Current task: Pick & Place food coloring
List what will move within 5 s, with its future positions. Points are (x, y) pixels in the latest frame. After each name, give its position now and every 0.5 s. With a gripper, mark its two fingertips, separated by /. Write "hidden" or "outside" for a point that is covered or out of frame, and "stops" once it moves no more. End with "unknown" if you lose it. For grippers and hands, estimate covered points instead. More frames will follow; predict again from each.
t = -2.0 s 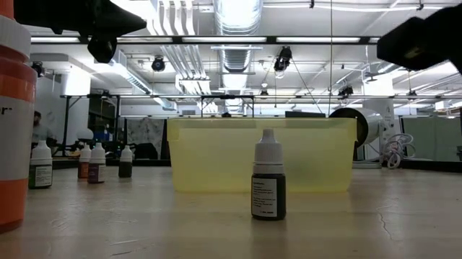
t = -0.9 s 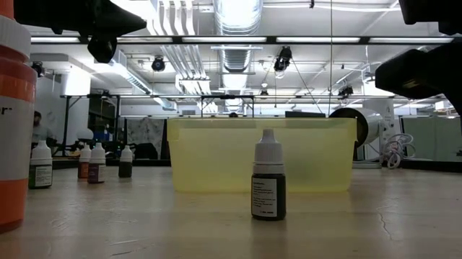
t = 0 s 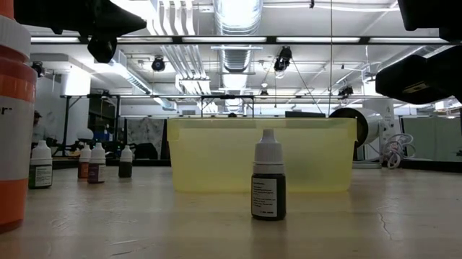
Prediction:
red food coloring bottle: hidden hidden hidden (370, 31) (306, 47) (272, 66) (252, 114) hidden hidden hidden hidden
robot's right gripper: outside outside outside (364, 20)/(356, 27) (297, 44)/(293, 48) (267, 63)/(264, 65) (247, 106)/(245, 106) (249, 126)/(247, 126) (262, 147)/(260, 147) (259, 149)/(257, 149) (262, 157)/(260, 156)

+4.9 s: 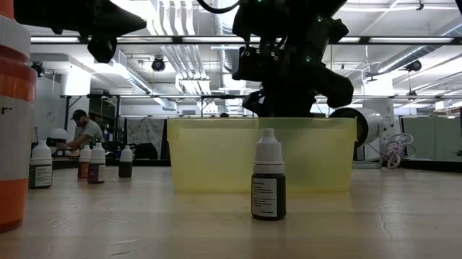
robot's right gripper: (262, 157)/(260, 156) (263, 157)/(258, 156) (254, 140)/(248, 140) (251, 55)/(241, 63) outside outside outside outside outside (321, 33)/(281, 72) (305, 124)/(267, 138)

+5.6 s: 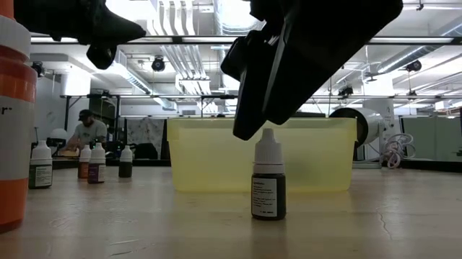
robot's left gripper: (144, 31)/(144, 31) (144, 31)/(144, 31) (144, 31)/(144, 31) (144, 31)/(144, 31) (145, 17)/(145, 17) (145, 6)/(145, 6) (146, 7)/(146, 7) (146, 9)/(146, 9) (146, 12)/(146, 12) (134, 57)/(134, 57) (121, 78)/(121, 78)
robot's right gripper: (270, 122)/(242, 136) (276, 142)/(247, 151) (266, 135)/(239, 146) (248, 110)/(226, 128) (237, 76)/(217, 102) (242, 78)/(221, 104) (256, 119)/(232, 133) (271, 157)/(241, 163) (270, 142)/(243, 154) (265, 119)/(241, 137) (267, 121)/(243, 138)

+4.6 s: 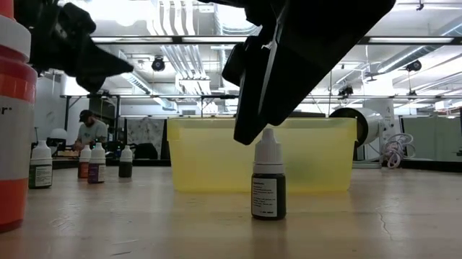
dark green food coloring bottle: (269, 176) (269, 176) (269, 176) (269, 176) (269, 176) (269, 176) (269, 176) (269, 176) (269, 176) (272, 177) (266, 99)
robot's left gripper: (130, 65)/(130, 65) (119, 80)/(119, 80) (117, 69)/(117, 69) (116, 74)/(116, 74) stops
robot's right gripper: (266, 120)/(243, 138) (267, 121)/(243, 138) (267, 122)/(244, 139) (271, 123)/(247, 140) (297, 135)/(267, 148) (281, 96)/(250, 116) (289, 141)/(252, 151) (288, 152)/(251, 157) (278, 166)/(249, 167) (271, 168)/(254, 169) (258, 106)/(251, 110)

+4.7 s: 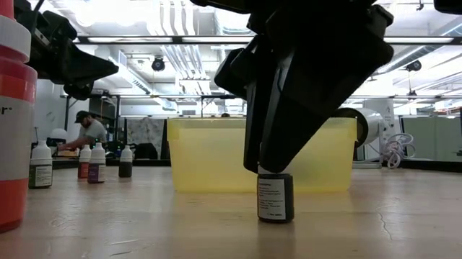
dark green food coloring bottle: (274, 177) (261, 47) (281, 27) hidden hidden hidden hidden hidden hidden hidden hidden
yellow plastic tub: (262, 155) (262, 155) (262, 155) (262, 155) (262, 155) (262, 155) (262, 155) (262, 155) (263, 155) (271, 155) (280, 155)
robot's right gripper: (267, 168)/(257, 168) (253, 43)/(246, 49) (275, 22)/(270, 26) (304, 69)/(301, 71) (310, 113)/(308, 113) (310, 130)/(308, 130) (313, 138)/(311, 137) (309, 139)/(307, 138) (308, 146)/(306, 145) (309, 146)/(306, 146) (311, 158)/(308, 157)

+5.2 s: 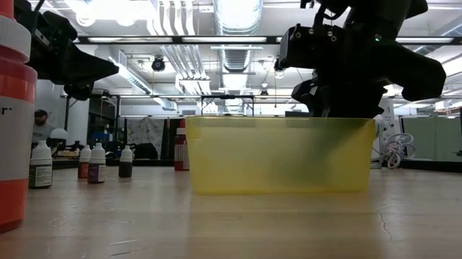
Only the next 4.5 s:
robot's right gripper: (312, 159)/(307, 157) (313, 158)/(306, 156) (310, 119)/(303, 121) (339, 12)/(325, 28) outside outside outside outside outside outside

